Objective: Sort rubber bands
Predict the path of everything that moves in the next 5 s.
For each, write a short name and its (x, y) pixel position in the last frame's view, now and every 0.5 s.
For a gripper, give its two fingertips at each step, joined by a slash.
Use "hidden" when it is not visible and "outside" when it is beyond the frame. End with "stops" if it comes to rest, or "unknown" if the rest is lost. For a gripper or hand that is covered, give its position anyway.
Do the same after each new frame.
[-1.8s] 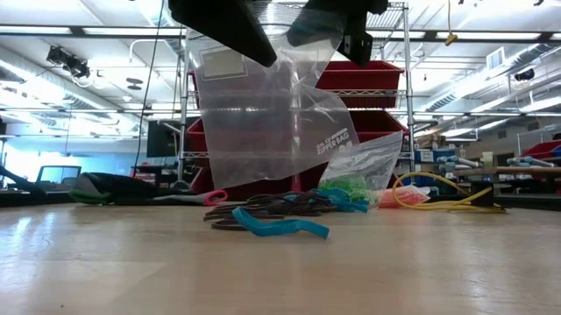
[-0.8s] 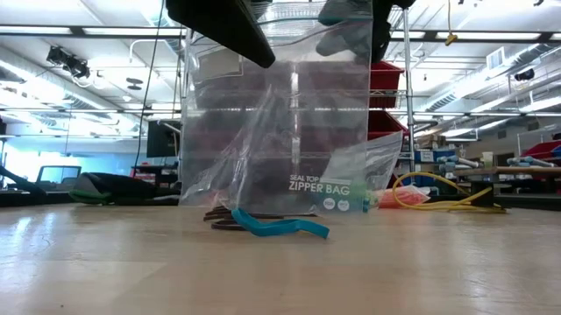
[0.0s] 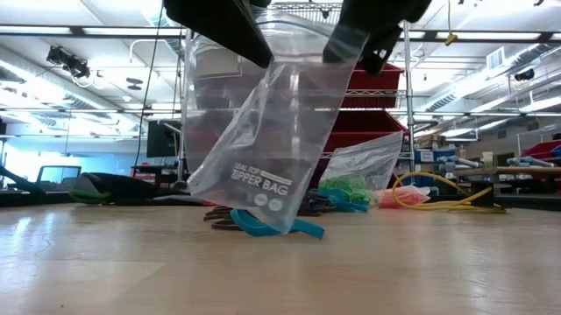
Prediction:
clear zipper bag with white label: (272, 116) (269, 125) (267, 129) (268, 126) (273, 110) (278, 94) (278, 95) (274, 107) (271, 117) (269, 124) (278, 128)
teal rubber band: (276, 225) (286, 225) (292, 225) stops
robot's left gripper: (268, 61)/(268, 61) (268, 64)/(266, 63) (261, 75)/(257, 74) (267, 69)/(266, 69) (271, 60)/(271, 60) (279, 34)/(278, 34) (280, 23)/(280, 23) (271, 58)/(271, 59) (273, 61)/(272, 61) (282, 69)/(278, 69) (273, 19)/(268, 14)
robot's right gripper: (328, 61)/(327, 62) (325, 72)/(325, 72) (331, 67)/(331, 67) (325, 43)/(324, 59) (328, 50)/(326, 65) (330, 47)/(328, 63) (334, 57)/(334, 58) (326, 89)/(326, 89) (320, 99)/(320, 99) (296, 78)/(296, 78) (325, 102)/(325, 102)

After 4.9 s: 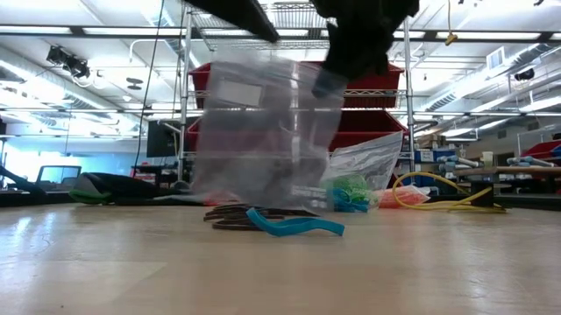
clear zipper bag with white label: (267, 129) (321, 120) (378, 129) (378, 136) (374, 136) (368, 135) (366, 135) stops
teal rubber band: (293, 224) (293, 224) (293, 224) (293, 224) (296, 223) (302, 219) (312, 220) (323, 221) stops
robot's left gripper: (279, 40)/(273, 38) (222, 47)/(215, 45) (215, 129)/(182, 110) (227, 144)/(191, 125) (241, 228)/(221, 204) (268, 225)/(258, 201) (301, 231)/(305, 216) (316, 223)/(316, 223) (286, 210)/(286, 207) (328, 186)/(323, 180) (331, 230)/(328, 231)
robot's right gripper: (317, 96)/(317, 96) (358, 81)/(358, 81) (409, 73)/(409, 73) (411, 85)/(411, 85) (409, 86)/(409, 86) (400, 81)/(400, 81) (399, 81)/(399, 81) (399, 81)/(399, 81) (398, 80)/(398, 80) stops

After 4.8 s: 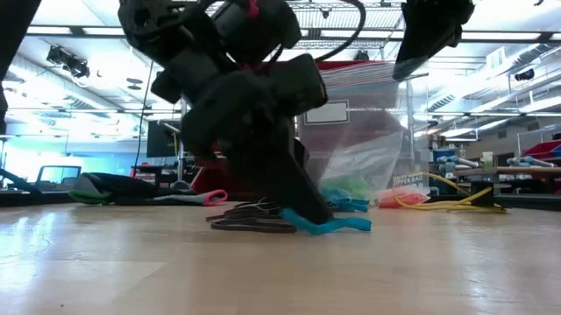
clear zipper bag with white label: (364, 133) (362, 133) (362, 134) (359, 134) (357, 133) (354, 132) (351, 129) (349, 129) (348, 130) (345, 132) (338, 133)
teal rubber band: (324, 223) (319, 219) (309, 108) (313, 99) (317, 90) (327, 78) (339, 73) (337, 93) (342, 94) (328, 112) (320, 118)
robot's left gripper: (330, 225)/(325, 226) (328, 229)/(328, 229) (326, 94)/(326, 94) outside (342, 69)/(342, 69) (339, 84)/(339, 84) (352, 53)/(352, 53) (345, 92)/(345, 92) (347, 87)/(347, 89) (337, 97)/(338, 100) (339, 95)/(340, 98)
robot's right gripper: (396, 79)/(396, 79) (393, 77)/(393, 77) (394, 78)/(394, 78) (388, 74)/(388, 74) (380, 68)/(380, 68) (373, 61)/(373, 61) (368, 64)/(368, 64) (353, 49)/(353, 49) (354, 46)/(354, 46) (370, 47)/(370, 47) (350, 57)/(344, 62)

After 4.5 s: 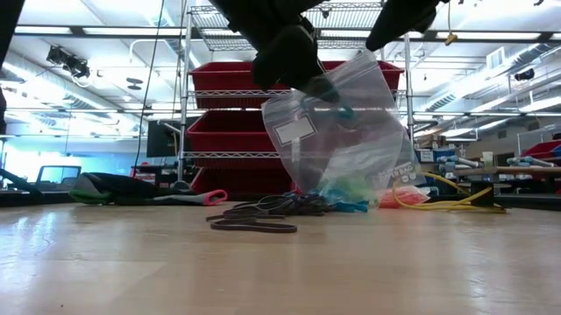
clear zipper bag with white label: (345, 132) (338, 133) (331, 134) (330, 136) (328, 136) (325, 136) (333, 141) (338, 144) (342, 144) (342, 148) (340, 150)
teal rubber band: (328, 112) (320, 118) (312, 124) (310, 133) (307, 161) (304, 163) (311, 169) (315, 173) (317, 174) (320, 172) (325, 166)
robot's left gripper: (337, 97)/(338, 100) (339, 95)/(340, 98) (337, 97)/(337, 101) (337, 97)/(337, 100) (336, 99)/(336, 103) (335, 103)/(334, 106) (330, 103)/(329, 107) (326, 106)/(326, 109) (323, 108)/(323, 112) stops
robot's right gripper: (370, 47)/(370, 47) (350, 57)/(344, 62) (336, 62)/(332, 60) (345, 69)/(341, 65) (334, 62)/(330, 59) (324, 55)/(320, 54) (340, 81)/(336, 82) (356, 86)/(350, 87) (383, 94)/(373, 96) (387, 103)/(374, 99) (381, 108)/(370, 101)

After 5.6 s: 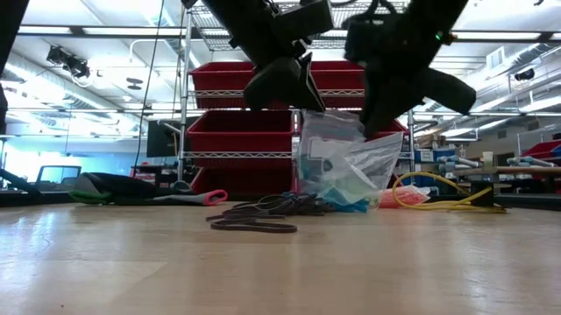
clear zipper bag with white label: (337, 157) (348, 133) (354, 122) (357, 121) (361, 121) (357, 121) (351, 123) (345, 125) (342, 126) (353, 136) (369, 142)
teal rubber band: (317, 174) (324, 166) (323, 166) (317, 172) (311, 177) (307, 180) (303, 182) (295, 181) (289, 179) (298, 185) (321, 191)
robot's left gripper: (323, 110)/(323, 115) (324, 61)/(324, 64) (317, 27)/(314, 28) outside (325, 20)/(311, 11) (321, 80)/(309, 77) (311, 81)/(311, 81) (304, 88)/(304, 88) (311, 83)/(311, 83) (314, 65)/(309, 65) (264, 76)/(253, 82)
robot's right gripper: (365, 136)/(362, 133) (355, 95)/(355, 95) (342, 6)/(342, 6) (356, 21)/(356, 21) (352, 23)/(352, 23) (350, 20)/(350, 20) (364, 29)/(360, 33) (413, 48)/(398, 59) (402, 55)/(400, 56) (406, 68)/(406, 68) (423, 78)/(423, 78)

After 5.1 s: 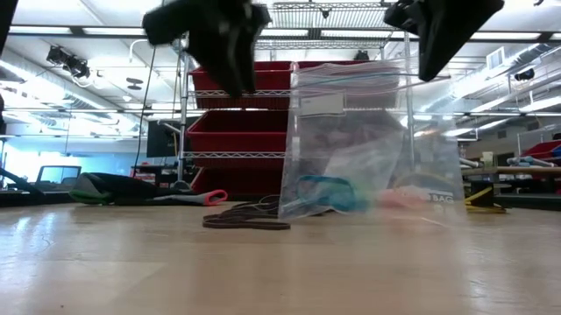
clear zipper bag with white label: (372, 143) (400, 138) (401, 137) (396, 136) (391, 135) (387, 133) (372, 129) (354, 132) (338, 151) (353, 133) (371, 130)
teal rubber band: (326, 192) (344, 193) (344, 193) (339, 193) (334, 191) (329, 189) (313, 184) (297, 188) (282, 196) (287, 192) (320, 191)
teal rubber band: (326, 198) (326, 198) (326, 198) (326, 198) (306, 154) (282, 99) (305, 12) (331, 32) (343, 58) (349, 73) (346, 68)
robot's left gripper: (253, 91)/(241, 99) (253, 171)/(247, 177) (285, 186)/(283, 188) (286, 202)/(285, 203) (279, 171)/(279, 171) (272, 100)/(272, 100) outside (326, 37)/(326, 37) (322, 69)/(322, 69) (319, 77)/(320, 75) (328, 50)/(329, 46)
robot's right gripper: (429, 77)/(429, 77) (465, 67)/(465, 68) (452, 63)/(452, 63) (452, 62)/(452, 62) (454, 61)/(454, 61) (450, 57)/(450, 57) (431, 45)/(431, 45) (412, 52)/(412, 52) (412, 121)/(412, 121) (397, 45)/(397, 45) (420, 49)/(420, 49)

